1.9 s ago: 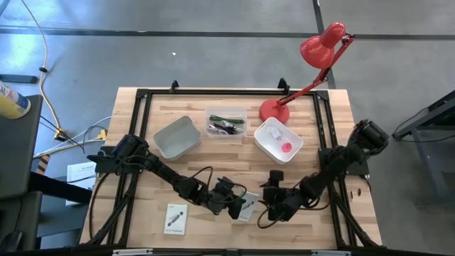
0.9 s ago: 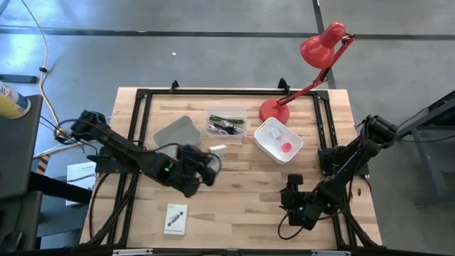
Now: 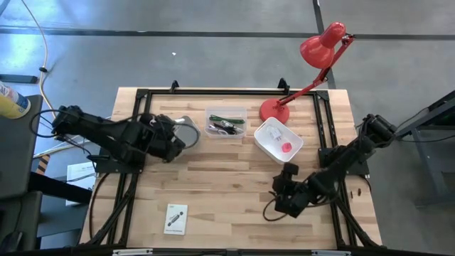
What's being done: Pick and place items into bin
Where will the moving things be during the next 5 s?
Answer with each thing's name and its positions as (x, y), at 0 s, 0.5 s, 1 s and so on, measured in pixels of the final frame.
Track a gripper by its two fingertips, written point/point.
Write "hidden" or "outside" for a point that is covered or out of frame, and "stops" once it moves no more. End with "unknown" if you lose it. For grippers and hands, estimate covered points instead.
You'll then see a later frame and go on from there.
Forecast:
robot's left gripper: (174, 128)/(174, 129) (179, 131)/(180, 131) (182, 133)/(182, 133) (182, 133)/(182, 133) (183, 135)/(183, 135) (181, 134)/(182, 136) (179, 129)/(181, 134) (179, 129)/(181, 134) (177, 129)/(180, 135) (174, 125)/(178, 132) (188, 130)/(190, 138)

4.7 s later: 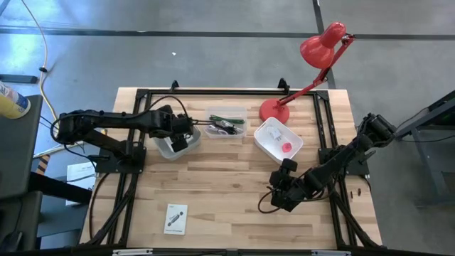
white product box: (176, 219) (176, 219) (176, 219) (176, 219) (176, 219) (176, 219) (181, 216) (195, 207) (213, 196) (224, 193) (225, 192)
robot's left gripper: (176, 124)/(179, 131) (192, 143)/(193, 151) (177, 179)/(180, 188) (167, 206)/(170, 214) (163, 215)/(163, 225) (163, 219)/(162, 228) (166, 221)/(166, 230) (184, 206)/(184, 215) (202, 191)/(202, 200) (214, 187)/(214, 195) (215, 185)/(217, 193)
robot's right gripper: (268, 186)/(271, 174) (268, 186)/(271, 174) (263, 190)/(266, 178) (250, 199)/(249, 186) (248, 199)/(247, 186) (247, 198)/(247, 184) (247, 198)/(247, 184) (248, 198)/(248, 184) (253, 200)/(253, 187) stops

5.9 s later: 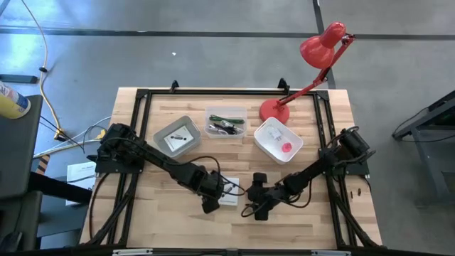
robot's left gripper: (210, 190)/(213, 197) (213, 189)/(215, 197) (215, 189)/(219, 194) (214, 186)/(217, 191) (211, 187)/(216, 191) (215, 191)/(220, 194) (217, 191)/(221, 194) stops
robot's right gripper: (245, 204)/(245, 192) (245, 203)/(245, 191) (244, 203)/(244, 190) (243, 200)/(242, 188) (241, 200)/(240, 188) (240, 198)/(239, 186) stops

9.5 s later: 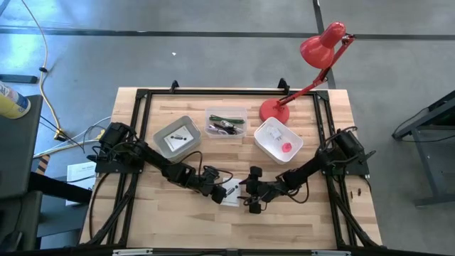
robot's left gripper: (221, 191)/(226, 194) (222, 191)/(226, 194) (223, 192)/(228, 195) (220, 192)/(225, 195) (221, 193)/(225, 196) (221, 193)/(226, 196) (222, 193)/(226, 196) (226, 192)/(231, 196) (228, 192)/(233, 195) (227, 196)/(231, 200) (233, 194)/(237, 197)

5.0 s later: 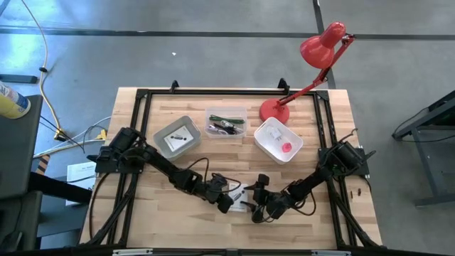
white product box: (237, 197) (240, 197) (240, 203) (242, 203) (242, 204) (242, 205) (240, 209) (239, 210) stops
robot's left gripper: (233, 194)/(237, 197) (234, 192)/(239, 195) (232, 193)/(237, 196) (231, 193)/(236, 197) (231, 193)/(236, 197) (235, 195)/(239, 198) (228, 201)/(232, 205) (228, 204)/(232, 208) (229, 202)/(233, 206) (228, 204)/(233, 207) (225, 207)/(229, 210)
robot's right gripper: (243, 199)/(245, 187) (246, 201)/(249, 190) (246, 208)/(247, 196) (246, 209)/(247, 196) (251, 212)/(251, 199) (253, 213)/(253, 200) (254, 214)/(254, 201) (252, 215)/(252, 202) (249, 216)/(249, 203) (248, 214)/(248, 201) (249, 212)/(250, 200)

